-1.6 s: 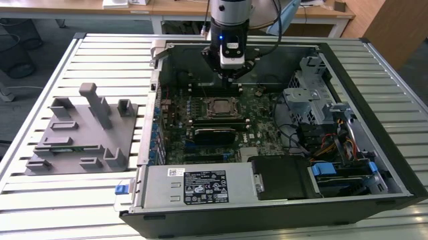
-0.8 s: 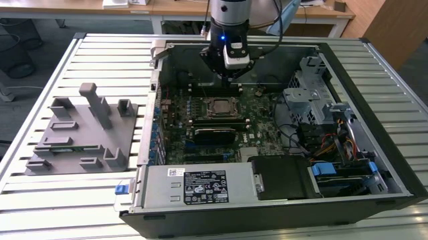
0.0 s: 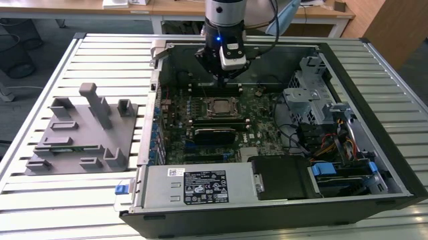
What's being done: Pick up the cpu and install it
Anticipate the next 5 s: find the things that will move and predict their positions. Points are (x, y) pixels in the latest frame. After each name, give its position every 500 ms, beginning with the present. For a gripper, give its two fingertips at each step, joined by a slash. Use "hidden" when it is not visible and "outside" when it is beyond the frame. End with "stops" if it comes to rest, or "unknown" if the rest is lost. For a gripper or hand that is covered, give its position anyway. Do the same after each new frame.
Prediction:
gripper: (221, 90)/(220, 90) (220, 90)/(220, 90) (220, 90)/(220, 90) (220, 90)/(219, 90) (219, 91)/(219, 91) (219, 91)/(219, 91) (214, 91)/(213, 91) (206, 91)/(206, 91) (201, 92)/(201, 92) (198, 92)/(197, 92) (196, 92)/(196, 92)

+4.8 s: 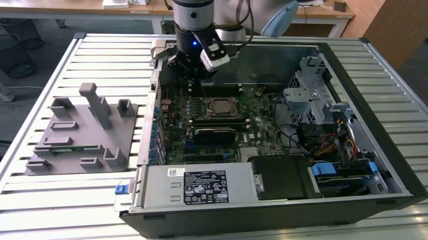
metal CPU socket lever: (205, 93) (205, 93) (205, 93) (205, 93) (205, 93) (205, 92) (211, 92) (218, 92) stops
gripper: (197, 93)/(196, 93) (196, 92)/(196, 92) (196, 90)/(196, 90) (196, 90)/(196, 90) (196, 89)/(195, 89) (198, 88)/(198, 88) (205, 88)/(205, 88) (208, 88)/(208, 88) (208, 87)/(208, 87) (209, 88)/(209, 88) (212, 88)/(212, 88)

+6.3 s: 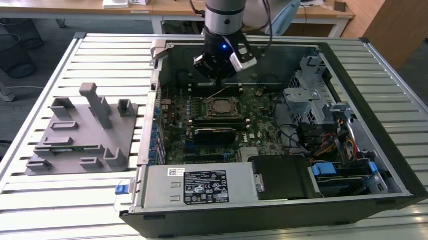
gripper: (217, 90)/(216, 90) (218, 91)/(218, 91) (218, 91)/(218, 91) (220, 91)/(220, 91) (222, 92)/(221, 92) (223, 92)/(223, 92) (223, 93)/(223, 93) (224, 94)/(224, 94) stops

